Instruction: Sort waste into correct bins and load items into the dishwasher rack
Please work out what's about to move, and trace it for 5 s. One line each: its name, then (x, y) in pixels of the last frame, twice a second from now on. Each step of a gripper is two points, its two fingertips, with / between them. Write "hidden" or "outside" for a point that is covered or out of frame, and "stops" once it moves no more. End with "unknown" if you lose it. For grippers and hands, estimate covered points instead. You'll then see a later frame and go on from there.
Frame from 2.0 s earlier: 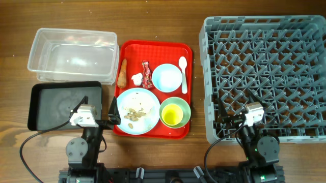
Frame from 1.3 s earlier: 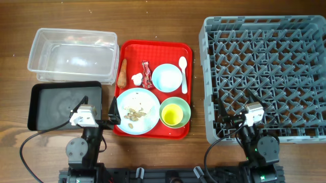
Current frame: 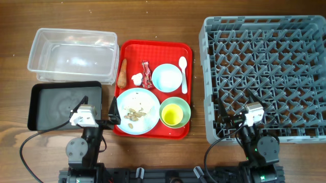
yellow cup: (172, 114) (172, 114) (172, 114) (172, 114) (172, 114) (172, 114) (170, 110) (164, 99) (156, 90) (142, 88) (150, 86)
robot's left gripper: (88, 96)/(114, 97) (87, 96)/(114, 97) (110, 94)/(130, 104) (120, 78)/(141, 80) (121, 97)/(143, 94) (154, 105)/(177, 112) (159, 107)/(169, 109) (163, 107)/(163, 107) (136, 82)/(136, 82) (129, 83)/(129, 83) (138, 81)/(138, 81)
robot's right gripper: (220, 99)/(248, 93) (220, 99)/(248, 93) (220, 99)/(248, 93) (215, 101)/(241, 92) (209, 86)/(234, 82) (200, 72)/(221, 72) (200, 74)/(221, 74) (200, 75)/(221, 76) (195, 70)/(213, 65) (184, 108)/(179, 80) (162, 97)/(157, 73)

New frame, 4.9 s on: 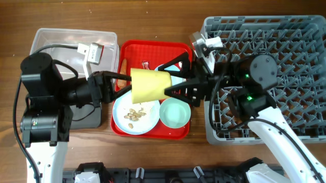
yellow cup: (150, 85) (150, 88) (150, 90) (149, 89) (150, 88) (150, 88) (150, 88) (150, 88) (149, 88) (162, 75) (190, 63)
robot's left gripper: (138, 81)/(138, 81) (139, 82)/(139, 82) (139, 85)/(139, 85) (139, 84)/(139, 84) (139, 83)/(139, 83) (139, 84)/(139, 84) (139, 84)/(139, 84) (139, 84)/(139, 84) (139, 84)/(139, 84) (139, 79)/(139, 89) (139, 79)/(139, 89)
robot's right gripper: (161, 95)/(157, 72) (154, 104)/(148, 83) (153, 112)/(144, 84) (151, 107)/(144, 83) (166, 96)/(160, 72) (217, 42)/(219, 31) (218, 50)/(242, 52) (189, 106)/(183, 80) (151, 101)/(147, 75) (152, 94)/(150, 74) (210, 67)/(228, 67)

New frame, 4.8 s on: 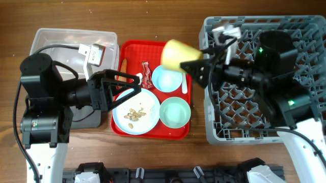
yellow cup: (181, 56) (203, 74) (225, 91) (228, 100) (227, 105) (244, 101) (268, 98) (285, 100) (284, 101) hidden (284, 101)
robot's left gripper: (139, 79)/(139, 88) (139, 79)/(139, 89) (139, 79)/(139, 89) (139, 79)/(139, 89) (139, 79)/(139, 89) (139, 79)/(139, 89) (139, 80)/(139, 89) (139, 80)/(139, 89) (139, 80)/(139, 89) (122, 91)/(139, 83) (121, 75)/(142, 74)
robot's right gripper: (179, 65)/(191, 55) (230, 81)/(248, 86) (223, 87)/(240, 91) (222, 94)/(239, 98) (221, 99)/(239, 103) (238, 91)/(255, 98) (285, 90)/(298, 102) (287, 92)/(300, 105) (282, 72)/(303, 87) (197, 89)/(216, 87) (185, 103)/(198, 102)

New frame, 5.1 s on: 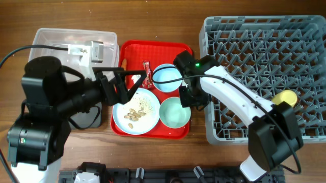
green bowl: (175, 112) (175, 111) (180, 100) (203, 82) (223, 79) (271, 61) (304, 49) (306, 51) (308, 53) (303, 54) (297, 55)
robot's right gripper: (185, 103)/(196, 101) (187, 108)/(189, 108) (194, 97)/(194, 97) (223, 83)/(223, 84) (234, 87)/(234, 87) (300, 68)/(301, 68) (319, 68)/(319, 68) outside (321, 56)/(321, 56) (314, 57)/(314, 57) (306, 57)/(306, 57)

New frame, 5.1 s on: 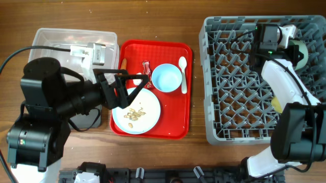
green bowl: (297, 55) (289, 57) (271, 62) (269, 63) (268, 64) (268, 64) (268, 64) (268, 64) (268, 64) hidden (268, 64)
light blue bowl: (167, 78) (167, 78) (167, 78) (167, 78) (167, 78) (167, 78) (167, 77) (172, 74) (205, 53) (245, 42) hidden
robot's right gripper: (305, 57)/(305, 57) (294, 56)/(296, 56) (279, 52)/(281, 52) (239, 51)/(247, 51) (176, 76)/(185, 76) (180, 71)/(188, 71) (181, 74)/(185, 74) (183, 76)/(183, 76) (205, 54)/(205, 54) (274, 50)/(275, 51) outside

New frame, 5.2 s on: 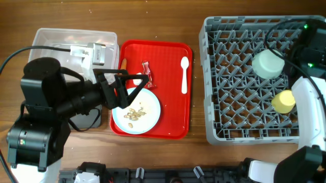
green bowl: (268, 64) (268, 64) (268, 64) (268, 64) (268, 64) (267, 63) (261, 63) hidden hidden hidden (260, 63)
light blue bowl: hidden hidden hidden hidden hidden hidden (317, 58) (311, 58) (305, 57) (298, 56) (298, 56)
robot's right gripper: outside outside outside outside outside outside outside (306, 40)/(310, 37) (311, 34)/(323, 35) (305, 16)/outside (207, 56)/(220, 56)

